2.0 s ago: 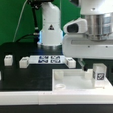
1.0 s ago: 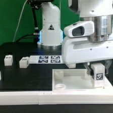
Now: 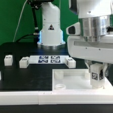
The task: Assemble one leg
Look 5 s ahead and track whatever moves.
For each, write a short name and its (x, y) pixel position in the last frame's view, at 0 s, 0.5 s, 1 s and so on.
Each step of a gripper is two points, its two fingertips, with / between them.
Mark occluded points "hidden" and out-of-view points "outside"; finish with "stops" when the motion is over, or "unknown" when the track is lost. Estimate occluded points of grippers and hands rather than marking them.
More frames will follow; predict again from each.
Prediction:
gripper: (94, 73)/(103, 75) (97, 73)/(102, 76) (93, 71)/(108, 76) (89, 74)/(112, 75) (88, 77)/(109, 73) (92, 76)/(105, 74) (93, 76)/(103, 75) (94, 75)/(103, 77) (98, 74)/(102, 78) (97, 72)/(104, 79) (91, 72)/(110, 77)

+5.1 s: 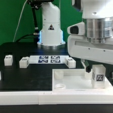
gripper: (90, 72)/(111, 77) (89, 74)/(112, 74) (89, 75)/(108, 74) (94, 74)/(104, 75) (94, 74)/(103, 76) (98, 73)/(102, 77) (99, 72)/(102, 78) (94, 71)/(109, 78) (90, 71)/(112, 75) (88, 75)/(110, 75) (94, 75)/(104, 75)

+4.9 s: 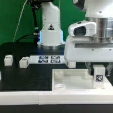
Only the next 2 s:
white table leg with markers: (99, 77) (96, 77) (93, 77) (89, 77) (92, 76)
white square tabletop: (78, 81) (75, 80) (73, 79) (71, 79) (73, 80)
gripper: (94, 75)/(104, 75) (94, 74)/(104, 75) (88, 73)/(98, 76) (81, 71)/(97, 77) (80, 71)/(99, 78)

